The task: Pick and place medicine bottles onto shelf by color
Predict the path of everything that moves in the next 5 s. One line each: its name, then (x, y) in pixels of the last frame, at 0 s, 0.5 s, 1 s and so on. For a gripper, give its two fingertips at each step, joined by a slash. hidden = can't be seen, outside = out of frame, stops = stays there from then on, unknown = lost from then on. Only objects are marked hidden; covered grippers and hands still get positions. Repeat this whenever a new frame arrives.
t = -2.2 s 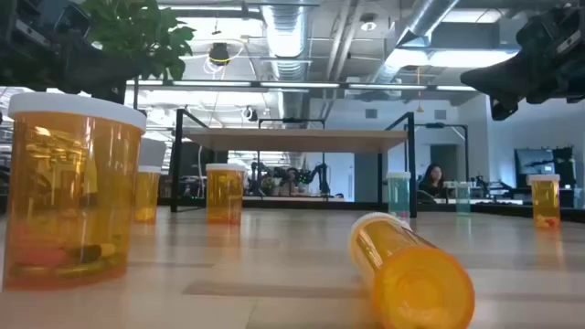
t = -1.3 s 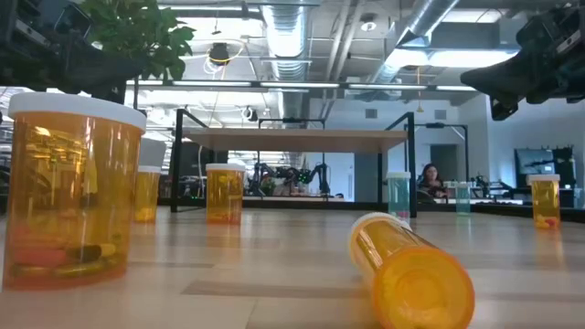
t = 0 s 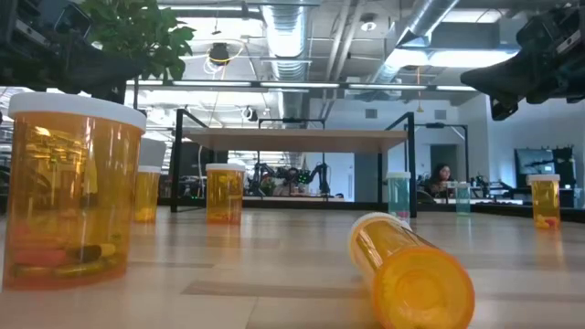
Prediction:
robot's left gripper: (144, 78)/(144, 78) (144, 78)/(144, 78) (144, 78)/(144, 78) (144, 78)/(144, 78) (144, 78)/(144, 78) (144, 78)/(144, 78) (145, 79)/(145, 79) (155, 80)/(153, 77) (147, 129)/(143, 117) (117, 122)/(116, 112) (80, 146)/(70, 139)

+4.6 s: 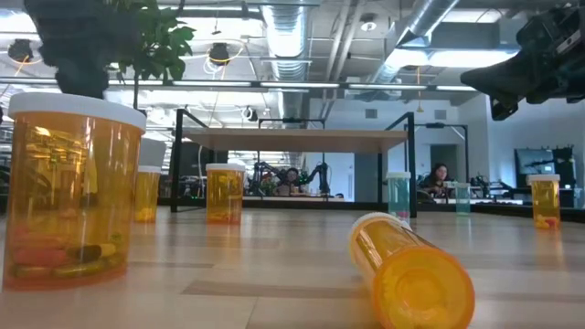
small pink medicine bottle: hidden hidden hidden hidden hidden hidden hidden hidden (241, 88) (248, 101) (243, 111)
robot's left gripper: (102, 131)/(99, 123) (79, 147)/(68, 141) (71, 166)/(61, 158) (75, 180)/(64, 179) (76, 185)/(68, 185) (76, 175)/(71, 174) (160, 77)/(160, 73) (216, 66)/(218, 63) (241, 90)/(243, 88) (243, 101)/(246, 99) (236, 108)/(239, 106)

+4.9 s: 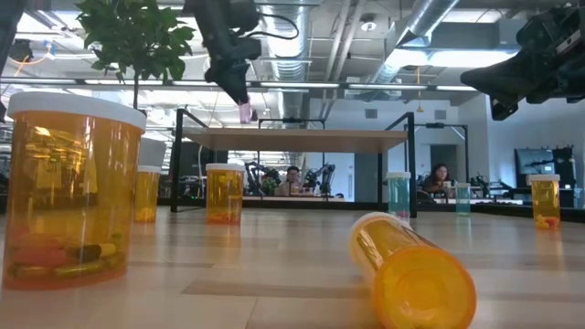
small pink medicine bottle: (245, 110) (234, 118) (237, 122) stops
robot's left gripper: (239, 106)/(242, 105) (230, 116)/(234, 115) (232, 118)/(236, 117) (232, 118)/(235, 117) (233, 127)/(237, 126) (229, 129)/(232, 128) (223, 124)/(227, 123) (225, 79)/(229, 73) (234, 16)/(232, 1) outside outside

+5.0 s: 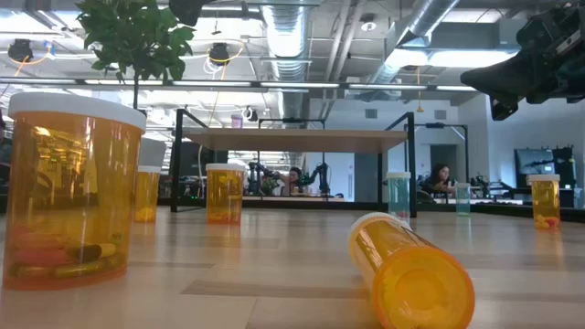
robot's left gripper: outside (242, 16)/outside (240, 4)/outside outside outside outside outside outside outside stops
robot's right gripper: (463, 82)/(462, 84) (463, 82)/(462, 84) (463, 81)/(462, 83) (472, 16)/(470, 20) outside outside outside outside outside outside outside

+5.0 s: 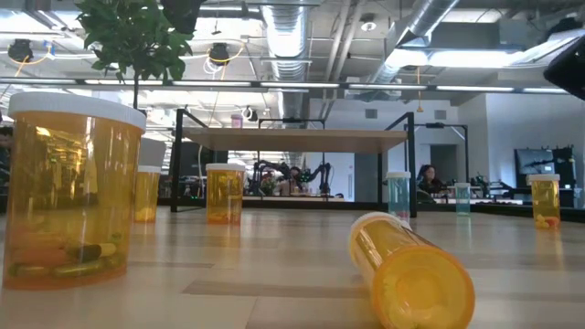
robot's left gripper: outside (241, 4)/outside outside outside outside outside outside outside outside outside outside
robot's right gripper: outside outside outside outside outside outside outside outside outside outside (572, 89)/outside

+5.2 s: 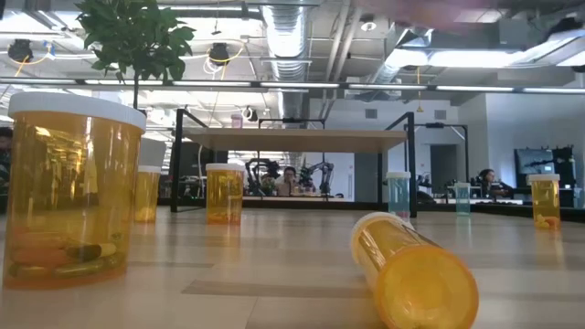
small pink medicine bottle: (424, 9) (299, 8) hidden hidden hidden (125, 16) (201, 13) hidden hidden hidden hidden
robot's right gripper: outside/(387, 15) outside/(295, 1) outside outside outside outside/(129, 5) outside outside stops

